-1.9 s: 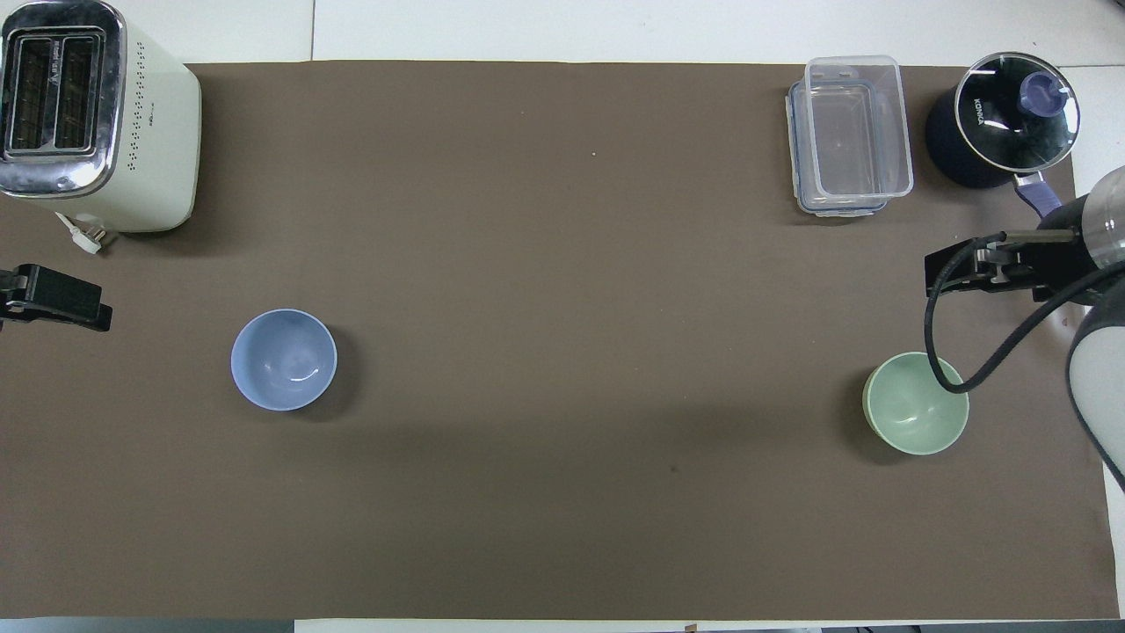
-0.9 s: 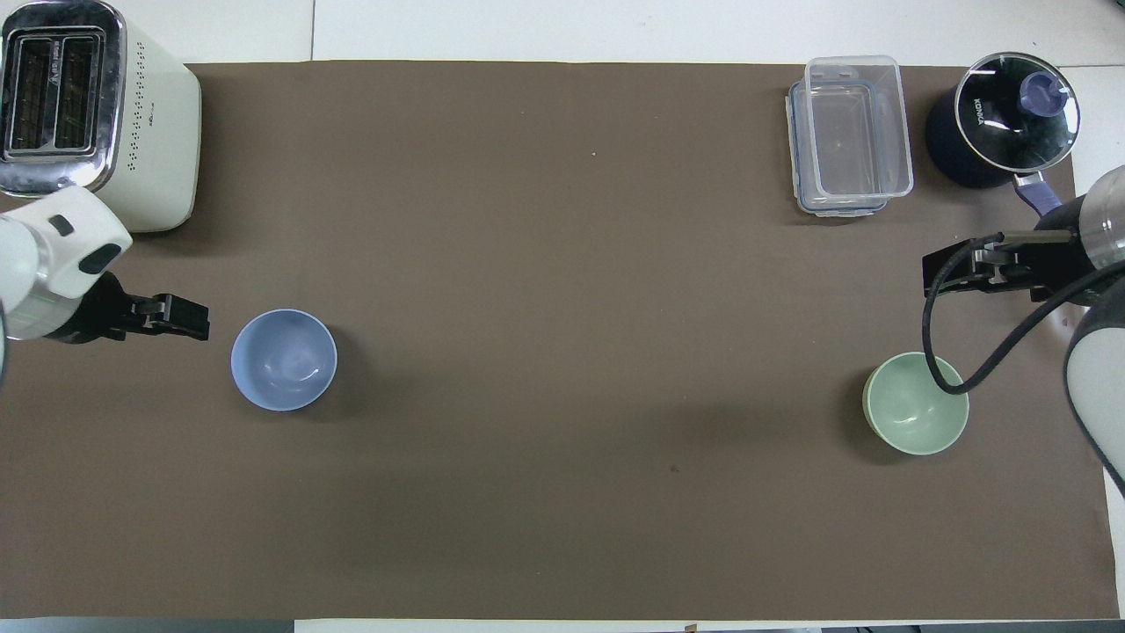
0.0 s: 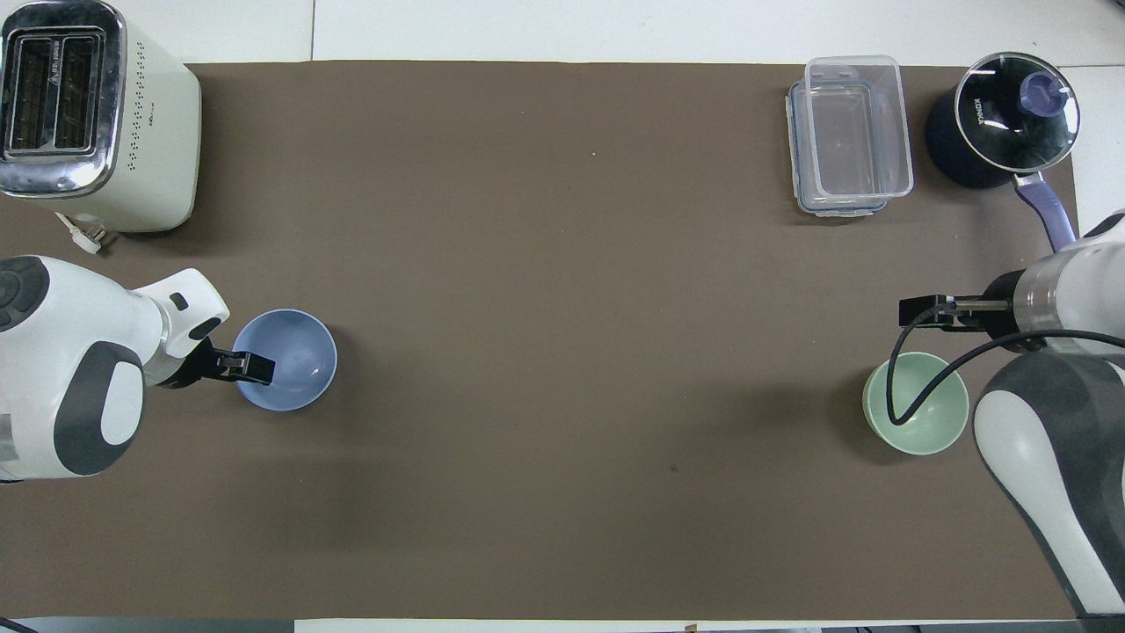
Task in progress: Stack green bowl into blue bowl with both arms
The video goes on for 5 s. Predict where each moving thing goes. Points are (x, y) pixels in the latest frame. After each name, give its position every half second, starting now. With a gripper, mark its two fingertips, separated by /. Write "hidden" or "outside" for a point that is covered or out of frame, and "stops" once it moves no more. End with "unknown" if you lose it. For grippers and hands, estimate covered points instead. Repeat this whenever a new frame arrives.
blue bowl: (283, 359) (283, 359) (291, 375) (354, 365) (456, 323) (550, 365) (571, 375) stops
green bowl: (916, 403) (916, 403) (916, 403) (916, 403) (916, 403) (916, 403) (916, 396) (913, 377) (864, 355) (743, 355) (600, 373)
robot's left gripper: (262, 374)/(198, 370) (275, 385)/(216, 379) (259, 385)/(243, 384) (254, 374)/(251, 374) (401, 336)/(398, 337) (511, 384)/(508, 385) (532, 391)/(529, 392) (545, 388)/(519, 397) (455, 318)/(390, 346) (276, 288)/(199, 299) (164, 331)/(73, 333)
robot's right gripper: (988, 321)/(908, 317) (993, 344)/(922, 343) (991, 359)/(925, 360) (977, 369)/(913, 370) (972, 381)/(910, 382) (991, 389)/(929, 395) (971, 389)/(945, 392) (963, 375)/(960, 375) (933, 342)/(930, 342) (781, 346)/(778, 347) (653, 368)/(649, 368)

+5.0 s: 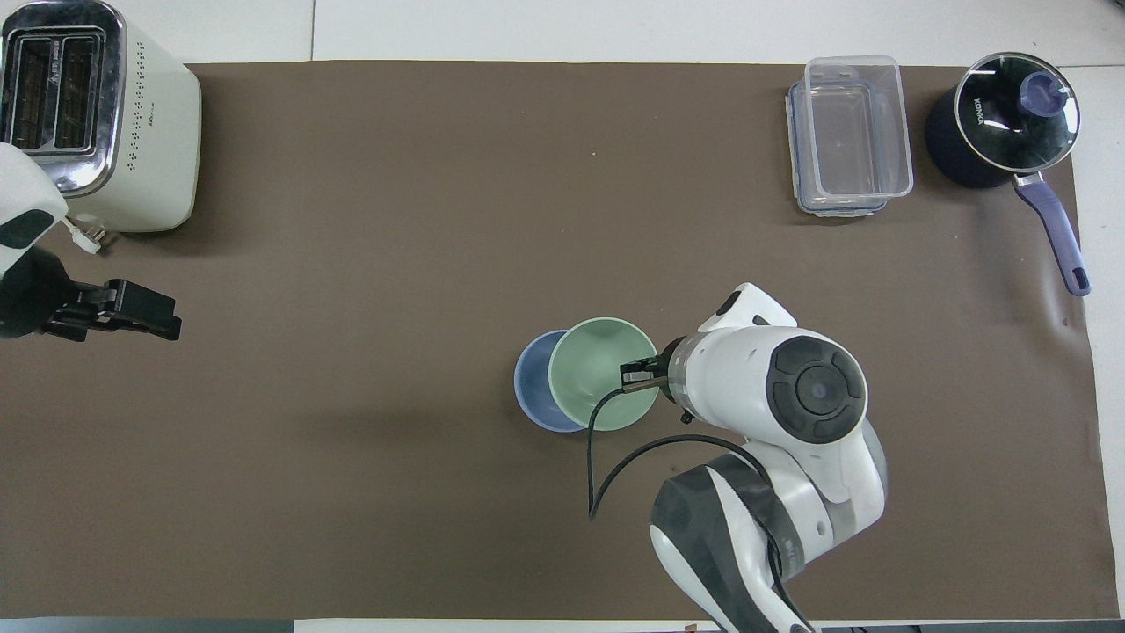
green bowl: (603, 373) (573, 378) (564, 388) stops
robot's left gripper: (168, 328)/(78, 330) (122, 327)/(21, 327) (135, 313)/(37, 313) (127, 307)/(26, 307) stops
robot's right gripper: (658, 367)/(654, 367) (628, 372)/(625, 373) (619, 380)/(616, 381) (644, 360)/(602, 367) (796, 322)/(724, 317) (922, 314)/(849, 305) (966, 297)/(887, 286) (1038, 269)/(948, 255) (1066, 265)/(969, 253) (1064, 276)/(967, 264) (1063, 276)/(966, 267)

